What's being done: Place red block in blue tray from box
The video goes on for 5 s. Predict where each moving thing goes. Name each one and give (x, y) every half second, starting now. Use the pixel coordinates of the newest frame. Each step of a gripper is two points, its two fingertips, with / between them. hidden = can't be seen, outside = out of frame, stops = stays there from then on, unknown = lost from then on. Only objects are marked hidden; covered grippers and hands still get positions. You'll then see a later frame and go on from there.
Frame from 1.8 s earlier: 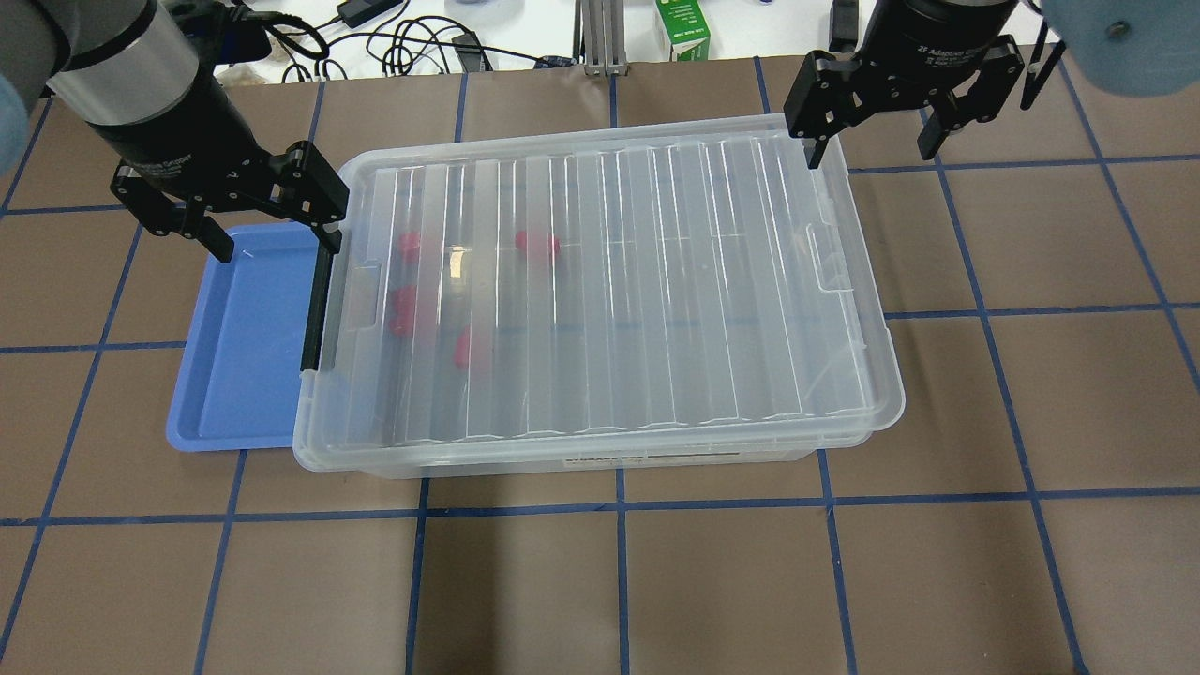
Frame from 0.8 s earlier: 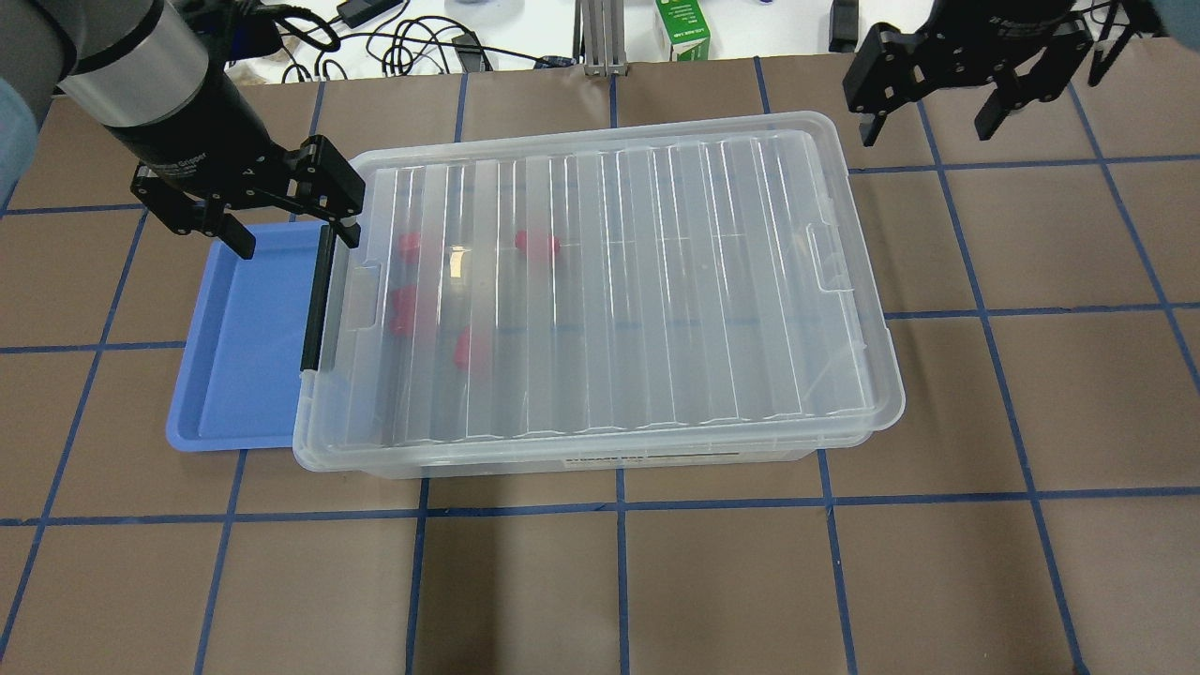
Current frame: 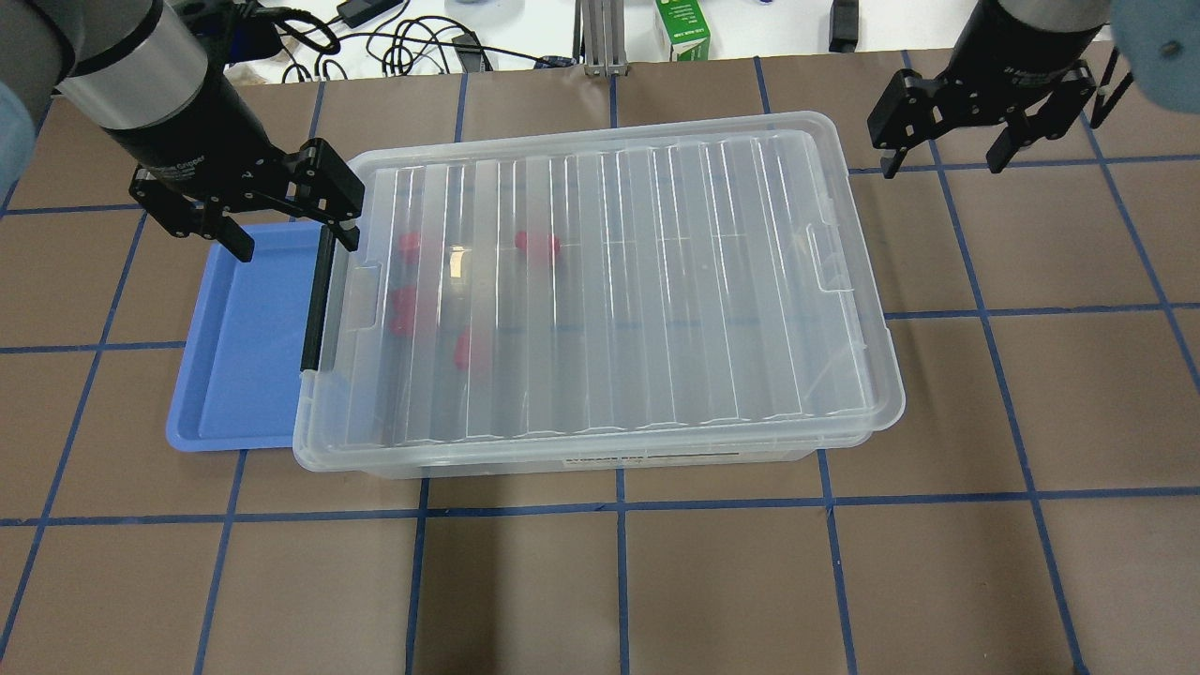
clear plastic box lid: (596, 287) (596, 287) (596, 287) (596, 287) (607, 285) (636, 283) (675, 281) (722, 278) (780, 276) (813, 277) (819, 276)
robot's left gripper: (254, 254)/(351, 243) (252, 252)/(349, 241) (241, 253)/(340, 242) (242, 256)/(339, 245) (241, 258)/(338, 246) (238, 259)/(336, 247) (236, 260)/(335, 248) (243, 259)/(340, 247) (265, 268)/(357, 257) (337, 291)/(406, 286) (380, 310)/(431, 309)
robot's right gripper: (879, 184)/(973, 180) (851, 213)/(934, 210) (839, 221)/(918, 219) (835, 228)/(913, 226) (844, 229)/(922, 225) (873, 226)/(951, 222) (918, 222)/(996, 217) (975, 221)/(1054, 216) (1024, 222)/(1106, 217) (1063, 227)/(1145, 222) (1070, 225)/(1153, 220)

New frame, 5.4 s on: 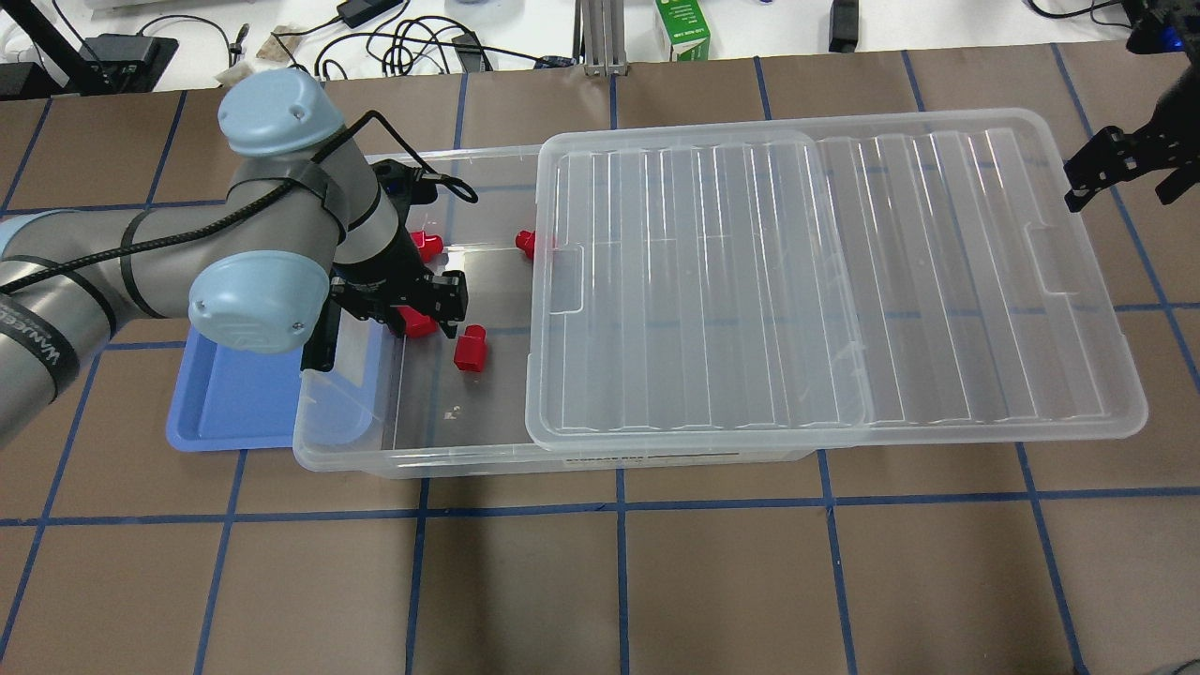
red block: (471, 349) (471, 349) (471, 349) (471, 349) (450, 318) (428, 287) (358, 252) (236, 240) (203, 275) (242, 308) (270, 328)
robot's left gripper: (404, 331)/(451, 331) (428, 345)/(472, 347) (442, 350)/(484, 352) (448, 358)/(489, 360) (459, 354)/(482, 356) (443, 316)/(467, 318) (347, 250)/(377, 250) (197, 250)/(226, 247) (207, 291)/(232, 287) (245, 319)/(268, 316) (262, 338)/(284, 335)
robot's right gripper: (1075, 203)/(1161, 197) (1140, 151)/outside (1117, 146)/outside (905, 148)/(1015, 145) (824, 158)/(928, 154) (820, 158)/(923, 153) (821, 158)/(924, 153) (840, 148)/(943, 142) (1018, 123)/(1122, 105) outside (1176, 240)/outside

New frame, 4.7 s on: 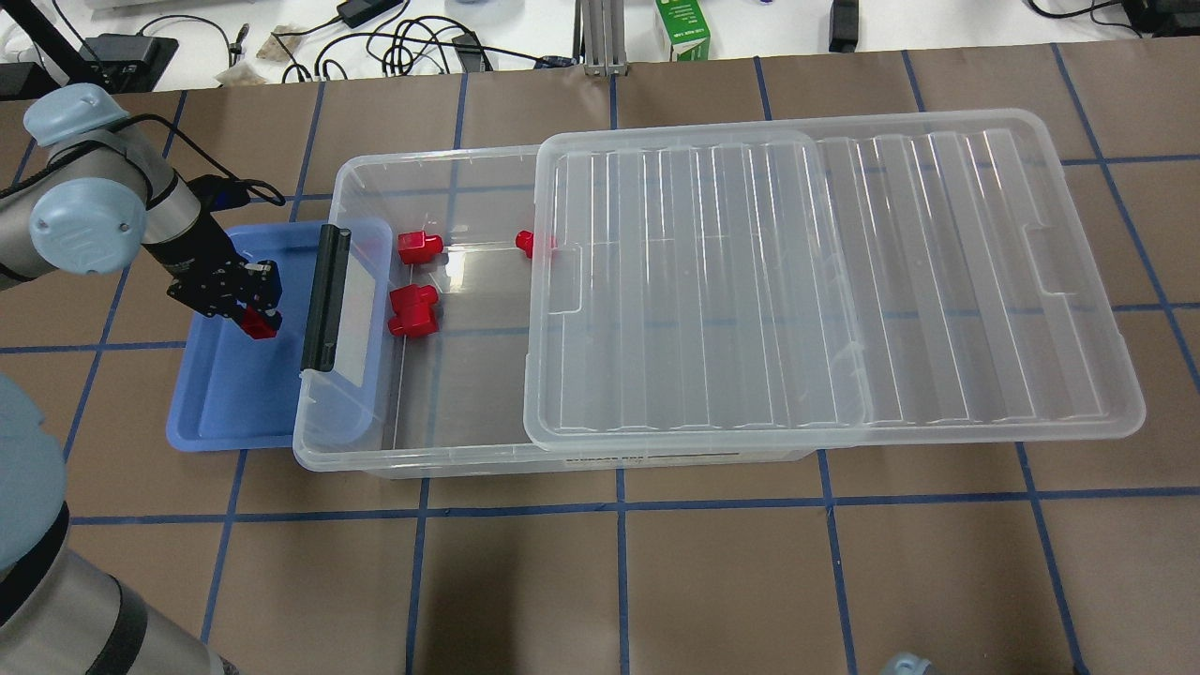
clear plastic box lid: (819, 276) (819, 276) (819, 276) (812, 276) (775, 274) (721, 275) (662, 281) (622, 285) (603, 286) stops
red block: (257, 321) (279, 332) stops
robot's left gripper: (255, 329)/(277, 325) (262, 341)/(286, 337) (232, 316)/(289, 309) (174, 239)/(244, 231) (195, 182)/(284, 174) (264, 217)/(362, 211) (273, 243)/(372, 242) (254, 273)/(353, 272) (245, 281)/(344, 280) stops
robot's right gripper: outside (1145, 268)/outside (1119, 289)/outside (1102, 289)/(1185, 285) (1060, 279)/(1142, 274) (1004, 272)/(1087, 268) (942, 259)/(1024, 257) (894, 259)/(976, 256) (875, 262)/(957, 257) (889, 230)/(973, 223) (928, 182)/(1027, 175)

